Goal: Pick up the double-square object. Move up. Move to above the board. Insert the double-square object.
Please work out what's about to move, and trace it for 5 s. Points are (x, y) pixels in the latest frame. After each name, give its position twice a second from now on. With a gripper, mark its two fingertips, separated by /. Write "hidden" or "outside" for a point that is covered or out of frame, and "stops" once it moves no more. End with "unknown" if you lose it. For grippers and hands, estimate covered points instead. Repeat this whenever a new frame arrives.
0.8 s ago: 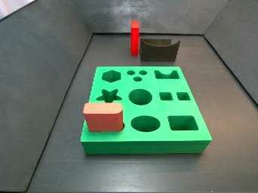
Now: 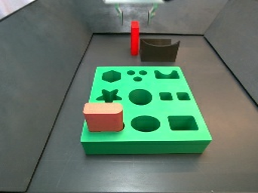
red double-square object: (135, 38) (132, 38) (132, 38) (132, 31) (133, 23) (143, 6) (148, 1) (140, 1) (132, 1) (124, 2) (117, 3)
gripper: (148, 24)/(125, 25) (138, 34)/(128, 34) (138, 33)/(128, 34) (139, 32)/(128, 33) (139, 18)/(128, 19) outside outside outside outside outside outside

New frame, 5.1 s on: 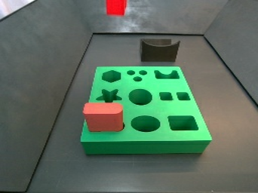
red double-square object: (116, 3) (131, 8) (141, 8) (156, 10) (171, 12) (181, 14) (189, 33) (192, 48) (190, 61) (181, 76) (187, 76)
gripper: outside outside outside outside (190, 0)/outside (193, 1)/outside (197, 38)/(189, 29) (201, 52)/(194, 42) (194, 67)/(188, 56) (186, 77)/(181, 67) (195, 76)/(189, 66)

